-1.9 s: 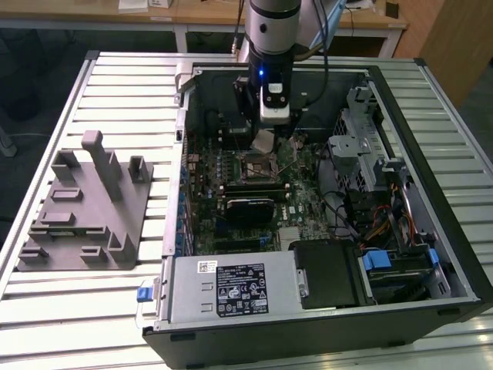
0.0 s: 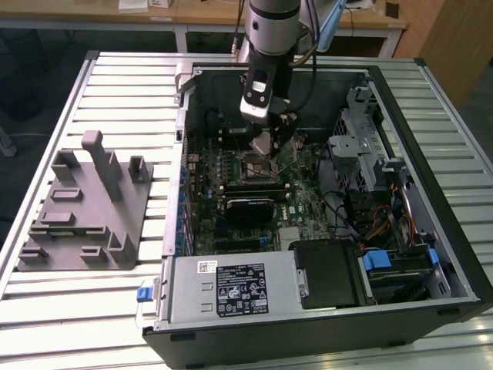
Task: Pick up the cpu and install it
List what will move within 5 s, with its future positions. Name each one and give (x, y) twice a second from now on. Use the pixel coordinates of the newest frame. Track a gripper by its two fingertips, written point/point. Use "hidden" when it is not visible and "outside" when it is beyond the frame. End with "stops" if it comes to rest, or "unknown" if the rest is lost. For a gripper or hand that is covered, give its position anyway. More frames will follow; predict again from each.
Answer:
gripper: (270, 174)/(253, 161) (269, 175)/(254, 161) (268, 176)/(255, 161) (267, 177)/(256, 161) (266, 178)/(257, 162) (265, 179)/(258, 163) (263, 180)/(258, 164) (262, 180)/(258, 164) (261, 180)/(257, 164) (261, 182)/(257, 166) (260, 184)/(256, 168)

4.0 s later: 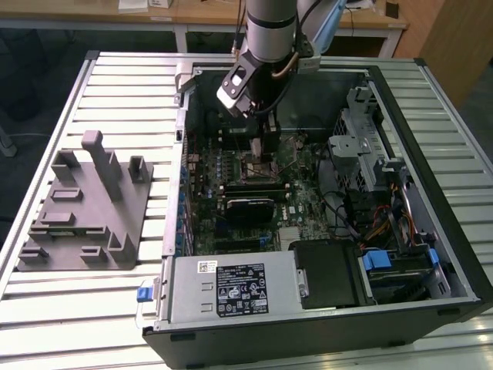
square silver CPU: (262, 146) (261, 149) (261, 151) (260, 153) (260, 155) (259, 155) (258, 156) (258, 157) stops
gripper: (261, 180)/(257, 164) (261, 182)/(257, 166) (260, 184)/(256, 168) (260, 186)/(256, 170) (260, 187)/(256, 171) (259, 188)/(255, 172) (257, 188)/(253, 172) (257, 189)/(253, 173) stops

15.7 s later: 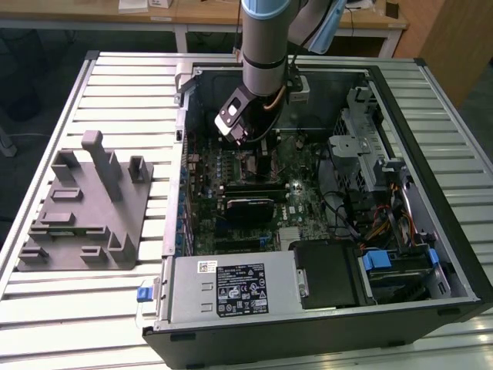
gripper: (257, 197)/(254, 179) (257, 196)/(254, 177) (257, 193)/(254, 175) (257, 193)/(254, 175) (257, 192)/(254, 176) (256, 188)/(255, 181) stops

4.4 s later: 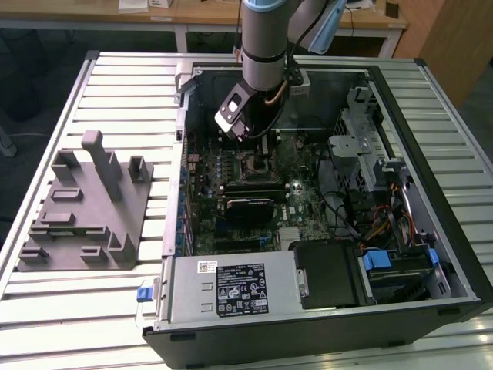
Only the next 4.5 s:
gripper: (255, 186)/(255, 186) (255, 186)/(255, 186) (255, 187)/(255, 186) (255, 187)/(255, 186) (255, 185)/(255, 185) (255, 181)/(255, 181) (256, 175)/(256, 175) (257, 168)/(257, 168) (257, 162)/(257, 162) (258, 161)/(258, 160)

